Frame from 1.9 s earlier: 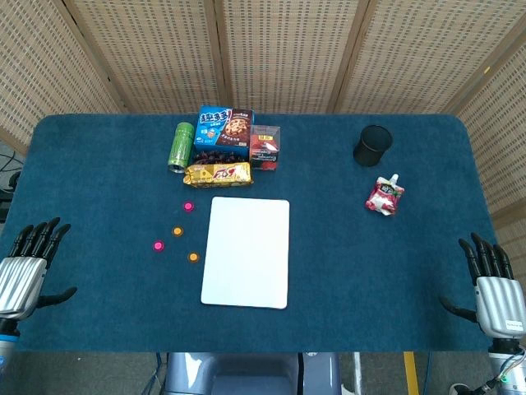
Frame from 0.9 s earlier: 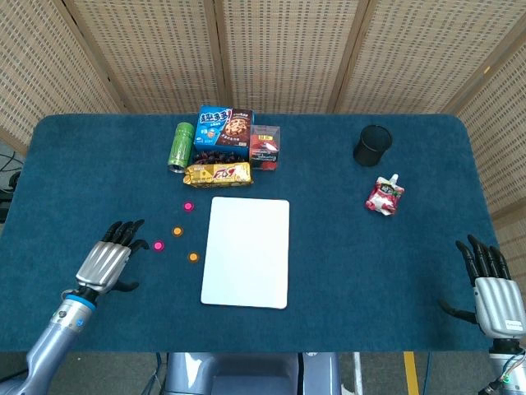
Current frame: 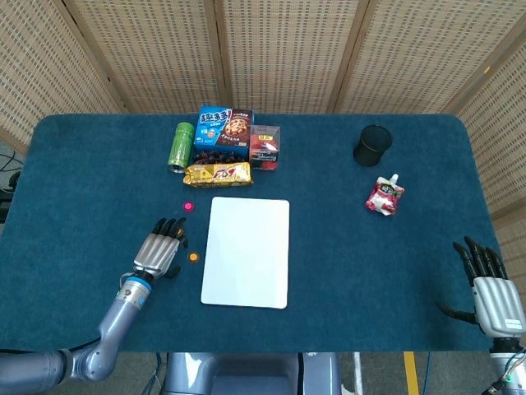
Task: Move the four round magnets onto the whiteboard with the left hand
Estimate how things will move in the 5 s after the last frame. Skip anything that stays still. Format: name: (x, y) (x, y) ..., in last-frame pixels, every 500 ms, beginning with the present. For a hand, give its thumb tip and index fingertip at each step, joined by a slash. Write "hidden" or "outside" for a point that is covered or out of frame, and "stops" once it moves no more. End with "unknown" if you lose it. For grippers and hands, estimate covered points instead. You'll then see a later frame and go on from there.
orange round magnet: (193, 258) (193, 258) (194, 260) (204, 263) (222, 272) stops
pink round magnet: hidden hidden hidden (158, 245) (158, 245) (158, 245) (158, 245) (158, 245) (167, 248) (206, 250) (218, 249)
left robot hand: (179, 268)/(186, 246) (187, 267)/(194, 249) (191, 267)/(196, 252) (201, 269)/(205, 256) (216, 280)/(225, 252) (172, 259)/(179, 233) (156, 255)/(160, 233) (156, 254)/(159, 237) (165, 255)/(167, 241) (204, 256)/(207, 243) (215, 255)/(224, 226)

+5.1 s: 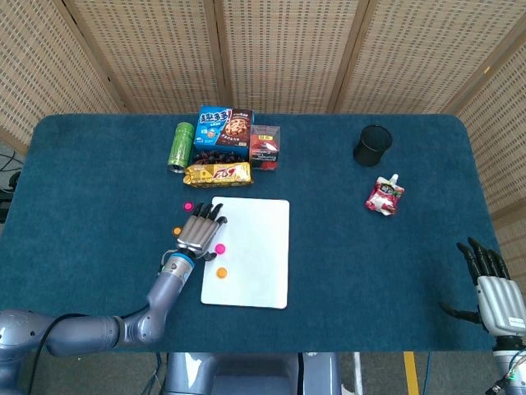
orange round magnet: (178, 231) (178, 231) (178, 231) (177, 232) (181, 235) (209, 248) (241, 267) (243, 272) stops
left robot hand: (215, 255)/(226, 221) (180, 239)/(186, 216) (177, 239)/(182, 222) (176, 239)/(179, 224) (179, 241)/(183, 227) (207, 254)/(211, 240) (238, 274)/(244, 260) (232, 266)/(237, 252) (209, 235)/(215, 218) (192, 218)/(195, 202) (186, 214)/(186, 199)

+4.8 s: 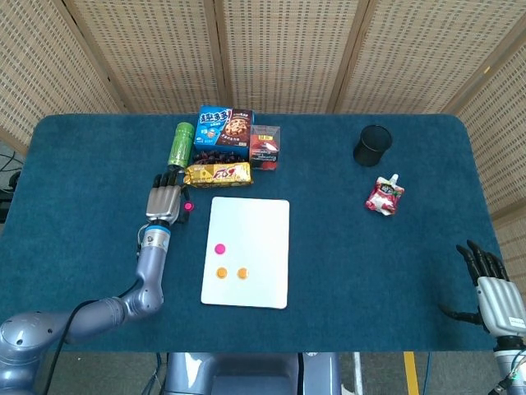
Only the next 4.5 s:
pink round magnet: (188, 207) (188, 207) (188, 207) (189, 207) (191, 206) (212, 216) (226, 233) (237, 247) stops
left robot hand: (187, 215)/(188, 199) (184, 213)/(182, 198) (187, 214)/(186, 200) (188, 214)/(187, 200) (190, 213)/(189, 199) (210, 223)/(212, 210) (224, 239)/(226, 226) (234, 252)/(237, 240) (235, 253)/(241, 217) (236, 253)/(244, 199)

